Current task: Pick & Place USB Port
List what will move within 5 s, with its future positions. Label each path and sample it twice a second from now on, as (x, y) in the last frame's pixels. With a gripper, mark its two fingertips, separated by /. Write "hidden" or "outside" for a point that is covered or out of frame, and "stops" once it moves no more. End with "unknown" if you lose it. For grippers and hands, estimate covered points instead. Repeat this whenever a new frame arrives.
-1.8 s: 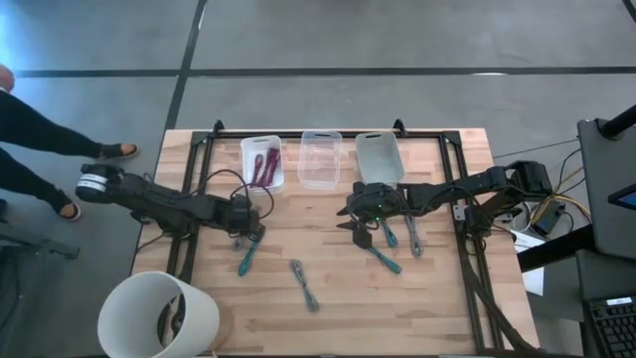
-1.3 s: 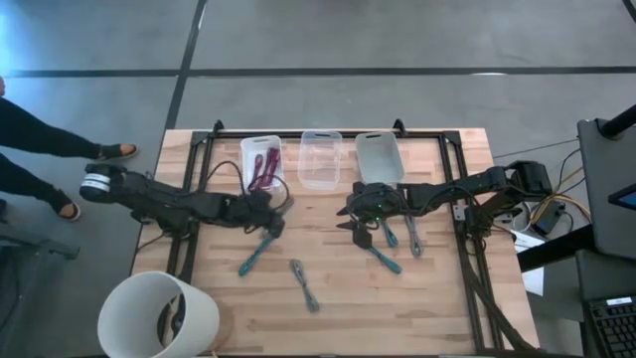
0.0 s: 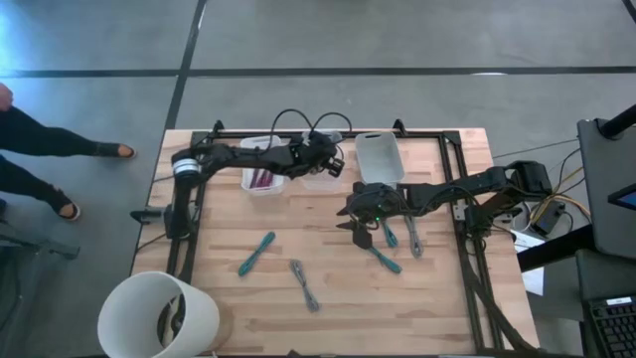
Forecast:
gray plastic utensil: (304, 285) (304, 285) (304, 285) (304, 285) (304, 285) (304, 285) (304, 285) (304, 285) (308, 283) (314, 280) (314, 257)
robot's left gripper: (326, 150)/(326, 150) (321, 155)/(322, 156) (319, 157)/(322, 158) (323, 151)/(326, 153) (325, 179)/(326, 183) (311, 231)/(310, 237) (308, 262)/(304, 274) (307, 273)/(300, 287) (307, 275)/(299, 288) (304, 277)/(301, 281) (314, 266)/(313, 267)

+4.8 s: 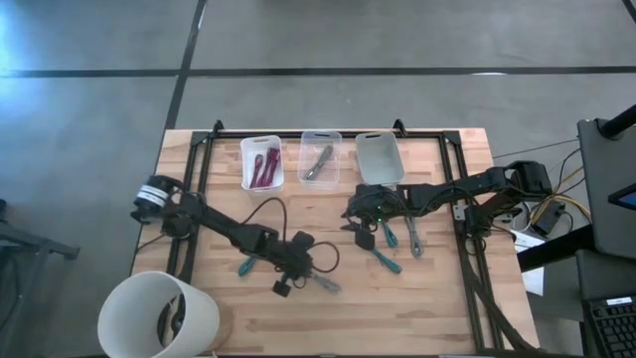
gray plastic utensil: (317, 278) (310, 224) (306, 174) (313, 153) (319, 158) (321, 160) (322, 163) stops
robot's left gripper: (311, 276)/(311, 277) (304, 228)/(304, 229) (309, 166)/(310, 167) (316, 153)/(317, 154) (315, 159)/(317, 160) (315, 159)/(318, 161) (314, 158)/(319, 161) (321, 151)/(325, 155) (330, 179)/(332, 184) (331, 187)/(332, 193) (321, 188)/(323, 194)
robot's right gripper: (341, 228)/(341, 218) (348, 231)/(348, 221) (348, 231)/(347, 221) (347, 231)/(346, 221) (346, 231)/(346, 221) (346, 231)/(346, 221) (346, 231)/(346, 221) (354, 232)/(354, 222) (377, 224)/(381, 215) (396, 232)/(402, 225) (413, 223)/(421, 219)

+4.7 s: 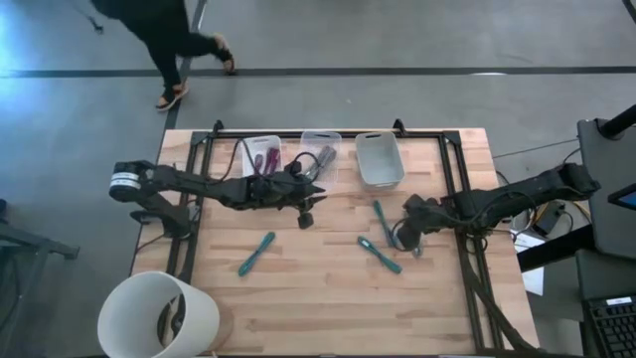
gray plastic utensil: (412, 234) (412, 233) (412, 233) (412, 233) (376, 213) (353, 198) (337, 195) (321, 193) (317, 192) stops
robot's right gripper: (399, 231)/(405, 225) (410, 225)/(418, 221) (409, 226)/(418, 223) (406, 226)/(408, 225) (367, 210)/(367, 209) (348, 194)/(348, 193) (327, 194)/(327, 193) (312, 200)/(312, 199) (314, 194)/(314, 193) stops

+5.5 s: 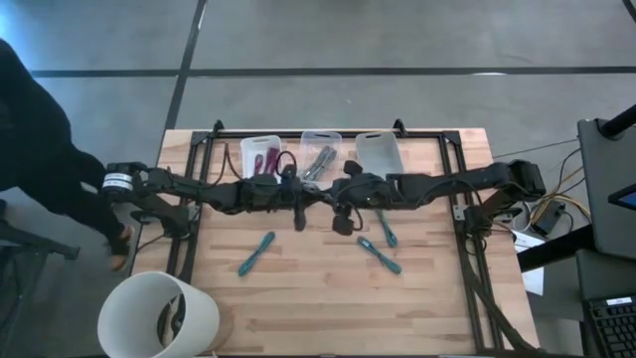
gray plastic utensil: (317, 190) (309, 161) (315, 153) (322, 161) (324, 165) stops
teal plastic utensil: (385, 224) (385, 224) (385, 224) (385, 224) (385, 224) (385, 224) (385, 224) (385, 224) (385, 224) (381, 210) (376, 193)
robot's left gripper: (324, 193)/(325, 194) (310, 161)/(311, 162) (319, 157)/(320, 158) (318, 162)/(319, 163) (316, 166)/(319, 168) (317, 161)/(320, 164) (322, 152)/(324, 156) (327, 180)/(328, 184) (320, 191)/(320, 196) stops
robot's right gripper: (322, 200)/(323, 194) (344, 206)/(346, 199) (348, 211)/(350, 203) (348, 210)/(350, 203) (351, 211)/(353, 205) (352, 213)/(354, 207) (366, 215)/(369, 209) (388, 221)/(391, 217) (380, 224)/(383, 220) (382, 223)/(384, 221) (373, 211)/(373, 210)

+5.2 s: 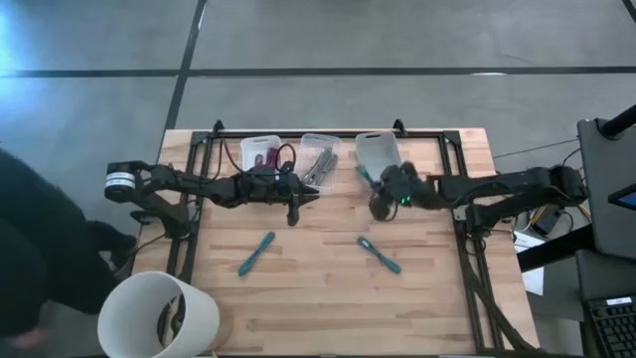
teal plastic utensil: (374, 186) (384, 151) (380, 157) (377, 162) stops
robot's right gripper: (372, 186)/(372, 185) (383, 151)/(384, 151) (376, 155)/(377, 154) (376, 161)/(377, 160) (372, 159)/(375, 157) (372, 166)/(376, 162) (368, 189)/(371, 183) (375, 236)/(378, 228) (376, 249)/(380, 243) stops

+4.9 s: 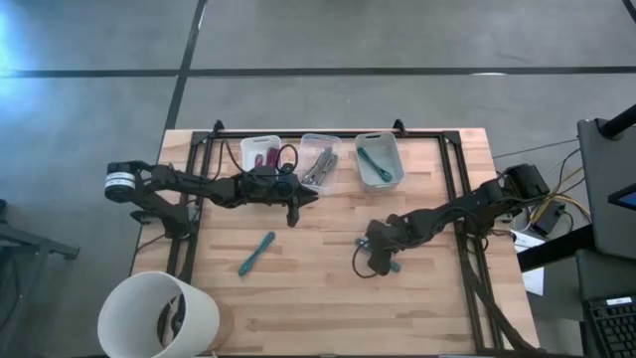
teal plastic utensil: (379, 255) (382, 250) (370, 228) (377, 165) stops
robot's right gripper: (372, 254)/(375, 247) (375, 249)/(377, 246) (365, 227)/(365, 226) (371, 164)/(372, 163) (379, 154)/(381, 153) (373, 157)/(374, 156) (373, 163)/(374, 162) (373, 163)/(374, 162) (372, 162)/(375, 160) (370, 164)/(376, 160) (363, 168)/(368, 162)

